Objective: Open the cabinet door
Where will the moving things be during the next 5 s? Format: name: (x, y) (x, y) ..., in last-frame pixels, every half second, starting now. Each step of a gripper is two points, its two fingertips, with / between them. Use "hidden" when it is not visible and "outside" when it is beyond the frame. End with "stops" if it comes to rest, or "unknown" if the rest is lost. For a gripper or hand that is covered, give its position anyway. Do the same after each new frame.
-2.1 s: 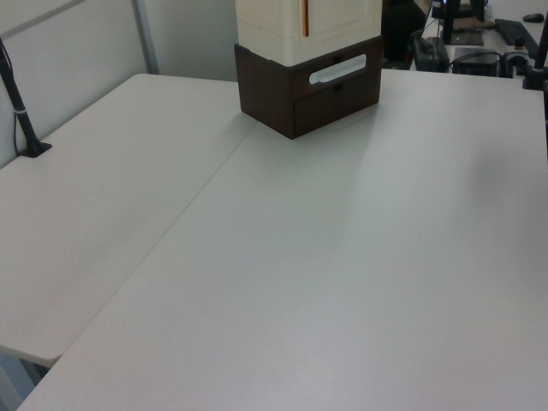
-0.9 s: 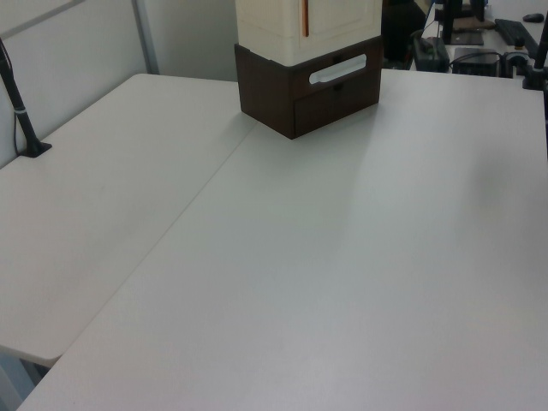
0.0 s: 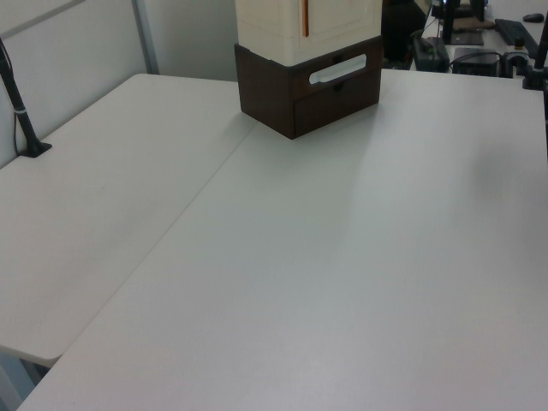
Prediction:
gripper: (456, 6)/(438, 16) (455, 9)/(437, 18) (431, 11)/(416, 18) outside outside (331, 13)/(310, 19) (326, 9)/(304, 14) (322, 7)/(306, 11) (313, 9)/(305, 11) (310, 7)/(307, 8) (312, 3)/(310, 4)

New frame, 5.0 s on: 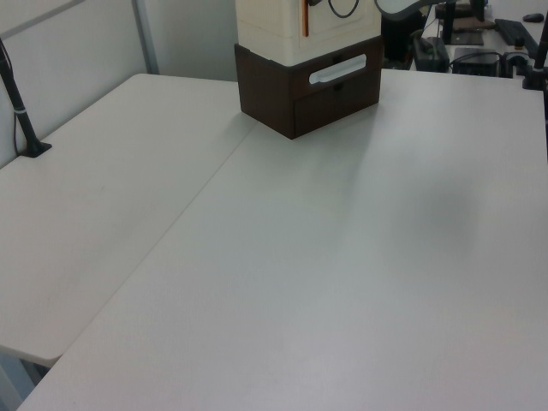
cream cabinet door with orange handle: (335, 14) (335, 14) (335, 14) (335, 14) (335, 14) (335, 14) (335, 14) (337, 15) (343, 16) (357, 19) (372, 20)
gripper: (312, 4)/(309, 4) (314, 5)/(305, 7) (315, 9)/(304, 12) (318, 12)/(304, 16) (316, 12)/(305, 16) (308, 14)/(305, 15) (308, 14)/(305, 15) (310, 15)/(307, 16) (323, 18)/(319, 19) (372, 39)/(360, 44) (416, 40)/(397, 48)

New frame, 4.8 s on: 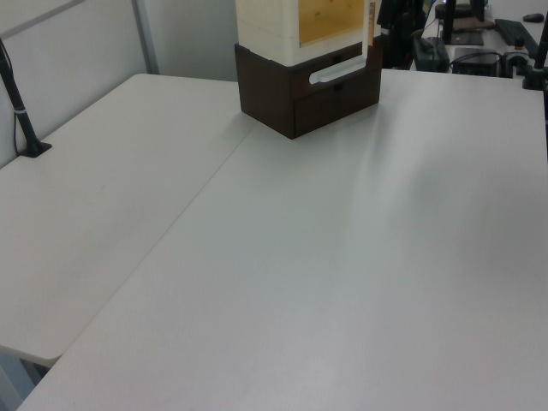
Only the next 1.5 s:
cream cabinet door with orange handle: (369, 20) (380, 20) (386, 20) (389, 19)
gripper: (407, 38)/(387, 46) (423, 36)/(405, 44) (431, 35)/(418, 45) (452, 19)/(438, 32)

